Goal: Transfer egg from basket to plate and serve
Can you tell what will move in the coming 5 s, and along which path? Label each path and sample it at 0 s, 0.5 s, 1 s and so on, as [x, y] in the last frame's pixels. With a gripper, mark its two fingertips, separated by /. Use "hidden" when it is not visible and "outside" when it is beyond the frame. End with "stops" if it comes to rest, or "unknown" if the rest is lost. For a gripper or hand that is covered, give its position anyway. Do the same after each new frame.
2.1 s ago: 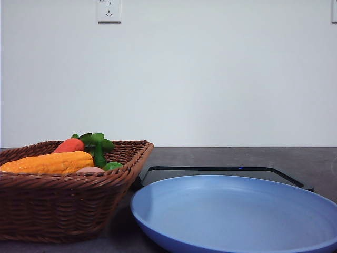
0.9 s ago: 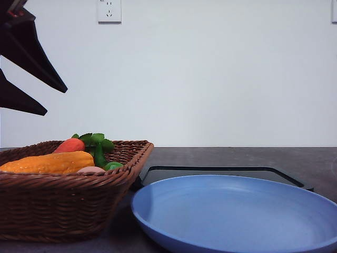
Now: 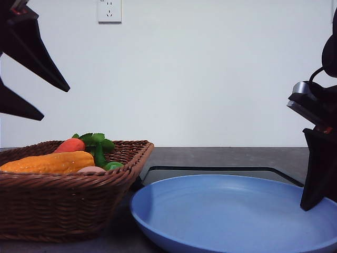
brown egg: [91, 181] [91, 181] [90, 181] [81, 181] [63, 178] [128, 108] [208, 102] [227, 128] [233, 145] [243, 155] [245, 159]
blue plate: [236, 217] [265, 184] [282, 154] [282, 151] [282, 151] [275, 149] [265, 149] [258, 150] [254, 160] [236, 161] [225, 161]
left gripper: [68, 90]/[42, 118] [94, 107]/[60, 140] [107, 164]/[68, 182] [104, 183]/[62, 188] [87, 183]/[51, 182] [151, 105]/[120, 119] [236, 100]/[204, 112] [260, 132]/[223, 133] outside outside outside
right gripper: [304, 209]/[312, 219] [330, 183]/[336, 193] outside outside outside outside outside outside [315, 166]/[322, 174] [289, 160]/[294, 166] [270, 156]/[278, 162]

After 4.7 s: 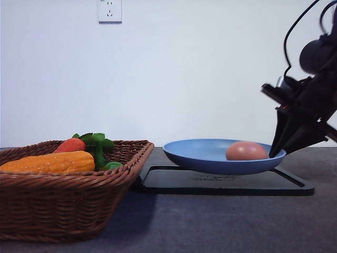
brown egg: [246, 154] [244, 162] [244, 167] [243, 167] [243, 167] [243, 167] [243, 167] [245, 167] [246, 167] [243, 167] [242, 167]
blue plate: [224, 157] [225, 164] [225, 170] stops
left gripper: outside outside outside [67, 25]/[64, 26] [38, 88]/[35, 91] [18, 83]/[14, 89] outside outside outside outside outside
right gripper: [271, 157]/[275, 160] [269, 156]/[280, 162] [272, 138]/[289, 146] [277, 54]/[281, 57] [300, 43]/[304, 46] [313, 56]/[316, 62] stops

